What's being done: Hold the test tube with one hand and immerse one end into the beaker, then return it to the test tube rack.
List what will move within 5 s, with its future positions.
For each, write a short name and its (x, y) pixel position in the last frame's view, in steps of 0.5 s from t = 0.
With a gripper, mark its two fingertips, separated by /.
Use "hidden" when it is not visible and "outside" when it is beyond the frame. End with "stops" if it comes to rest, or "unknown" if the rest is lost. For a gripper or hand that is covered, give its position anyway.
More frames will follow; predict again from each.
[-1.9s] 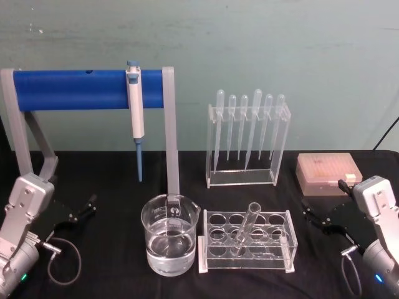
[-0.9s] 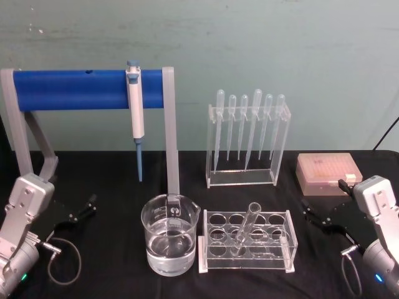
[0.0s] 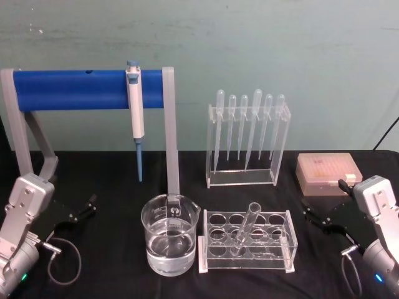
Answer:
robot's right gripper: (305, 203)/(340, 184) (305, 203)/(340, 184) (305, 203)/(340, 184) (313, 195)/(349, 174) (297, 239)/(322, 205) (259, 256)/(276, 215) (241, 252)/(255, 210) (237, 246)/(252, 205) (235, 240)/(250, 201) (236, 236)/(248, 204) (240, 227)/(246, 213)

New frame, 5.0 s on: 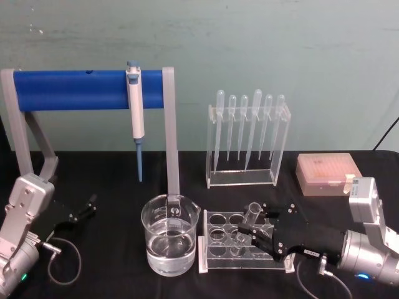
glass test tube: (246, 228) (248, 219) (247, 202) (247, 185) (248, 172) (249, 168) stops
robot's right gripper: (240, 227)/(246, 213) (243, 215)/(247, 205) (242, 193)/(245, 185) (240, 174)/(244, 166) (242, 161)/(247, 153) stops

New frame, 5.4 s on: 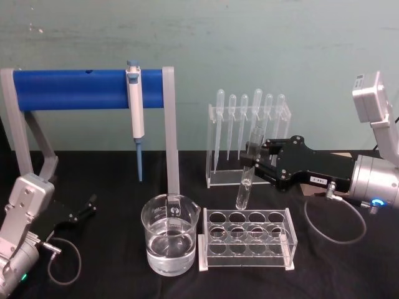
glass test tube: (249, 168) (235, 158) (222, 147) (208, 137) (181, 151) (175, 174) (174, 191) (172, 202) (170, 213) (173, 214) (173, 214)
robot's right gripper: (244, 159)/(248, 150) (244, 159)/(248, 150) (240, 150)/(244, 141) (201, 124)/(205, 116) (168, 137)/(171, 128) (168, 165)/(171, 156) (166, 193)/(169, 184) (165, 199)/(167, 189) (162, 207)/(164, 198) (165, 208)/(168, 199) (165, 208)/(168, 199)

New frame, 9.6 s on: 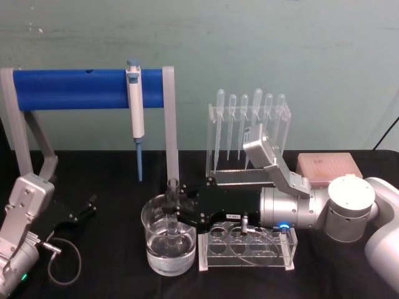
glass test tube: (173, 214) (171, 211) (173, 192) (191, 181) (240, 194) (254, 201) (250, 202) (247, 212) (246, 217) (246, 221) (246, 228)
robot's right gripper: (165, 207)/(168, 198) (164, 204)/(166, 195) (165, 184)/(167, 175) (183, 173)/(186, 162) (234, 187)/(237, 176) (248, 194)/(251, 184) (244, 195)/(247, 185) (241, 205)/(244, 196) (242, 212)/(245, 203) (240, 216)/(243, 207) (236, 224)/(245, 199)

